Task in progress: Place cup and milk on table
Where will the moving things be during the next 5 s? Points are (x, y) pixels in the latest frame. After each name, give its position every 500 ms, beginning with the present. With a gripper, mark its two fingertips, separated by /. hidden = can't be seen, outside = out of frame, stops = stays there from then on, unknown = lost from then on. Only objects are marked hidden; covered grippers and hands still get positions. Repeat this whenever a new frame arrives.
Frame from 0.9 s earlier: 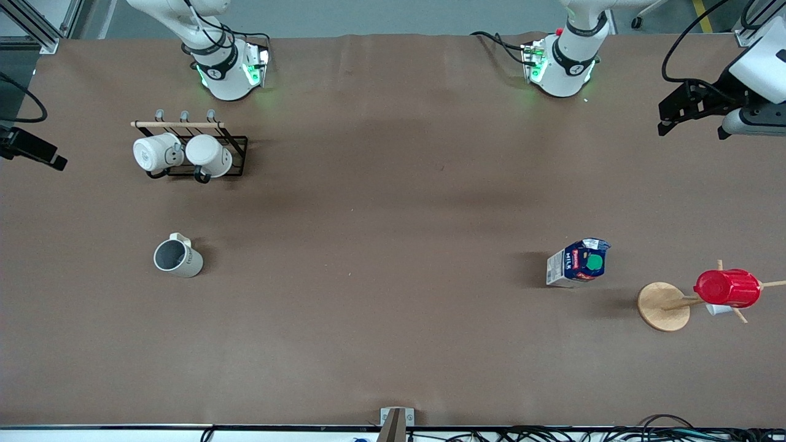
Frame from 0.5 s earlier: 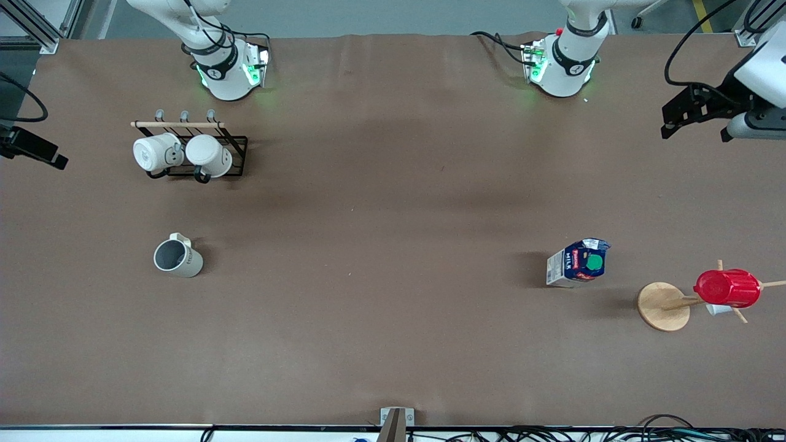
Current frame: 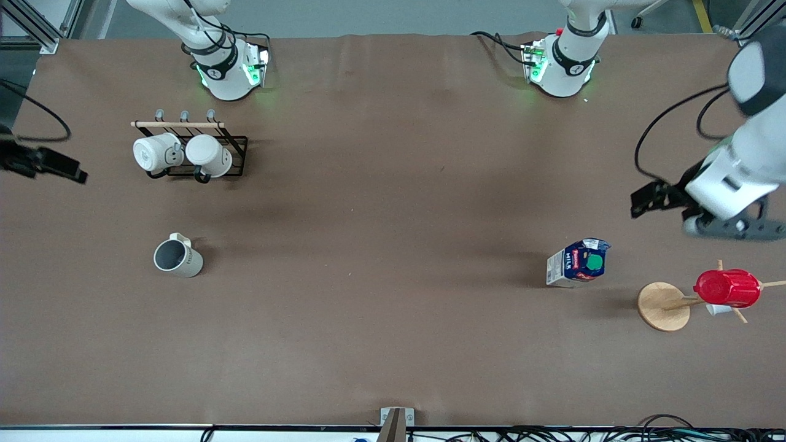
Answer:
grey mug: (178, 255) (178, 255) (180, 255) (181, 255) (195, 253) (265, 245) (343, 237) (391, 232) (391, 237) stops
blue and white milk carton: (577, 263) (577, 263) (577, 263) (577, 263) (583, 263) (581, 262) (571, 260) (559, 257) (552, 257) (530, 257) (471, 247)
robot's left gripper: (634, 215)/(681, 218) (598, 250)/(638, 254) (578, 254)/(616, 259) (578, 255)/(600, 258) (585, 256)/(600, 258) (587, 257)/(603, 259) (570, 254)/(586, 255) (560, 251)/(576, 253) (554, 250)/(570, 251) (532, 249)/(548, 250) (468, 241)/(483, 240)
robot's right gripper: (38, 174)/(84, 179) (108, 248)/(146, 244) (132, 263)/(166, 254) (156, 262)/(173, 257) (167, 256)/(169, 256) (249, 248)/(251, 248) (338, 239)/(339, 239) (382, 230)/(384, 231) (376, 235)/(377, 236) (368, 235)/(380, 238) (304, 239)/(340, 253)

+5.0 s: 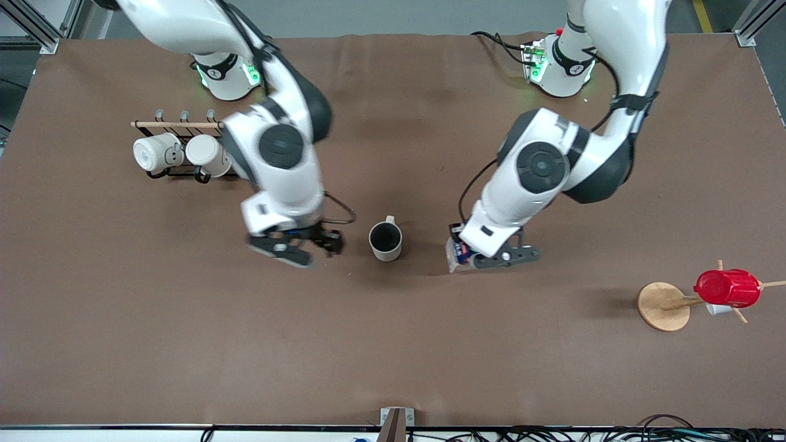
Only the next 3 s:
blue and white milk carton: (467, 247) (425, 236) hidden hidden (419, 233) stops
robot's left gripper: (463, 241)/(478, 239) (419, 230)/(433, 227) (413, 232)/(430, 229) (405, 237)/(436, 232) (507, 246)/(552, 237) (604, 192)/(658, 190) (641, 155)/(694, 156)
robot's right gripper: (293, 239)/(329, 253) (125, 207)/(169, 221) (36, 164)/(84, 171) (26, 164)/(76, 170) (26, 156)/(77, 161) stops

